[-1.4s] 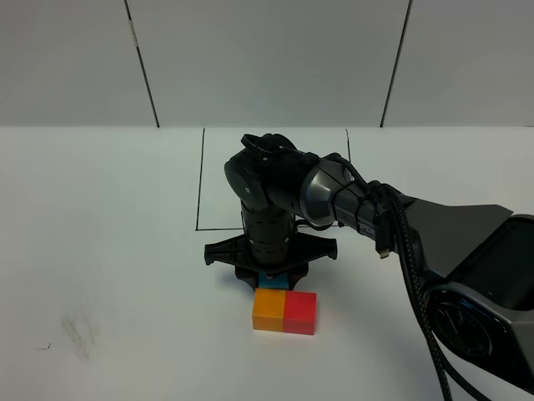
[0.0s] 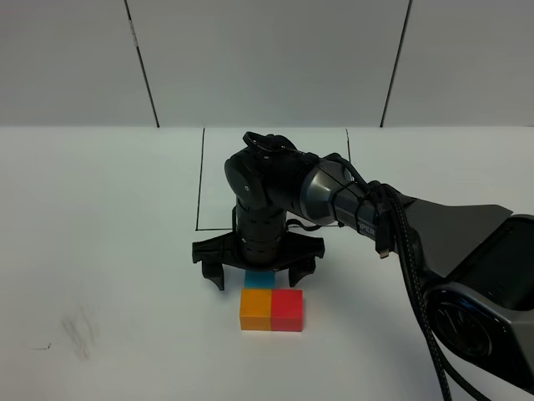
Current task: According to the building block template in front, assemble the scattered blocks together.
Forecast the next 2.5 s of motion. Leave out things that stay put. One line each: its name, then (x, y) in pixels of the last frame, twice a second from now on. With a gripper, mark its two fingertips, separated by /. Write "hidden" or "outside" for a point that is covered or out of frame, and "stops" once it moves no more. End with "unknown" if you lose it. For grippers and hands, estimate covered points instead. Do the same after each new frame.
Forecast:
black robot gripper: (222, 290)/(292, 287) (260, 225)/(341, 208) (335, 104)/(434, 74) outside outside outside

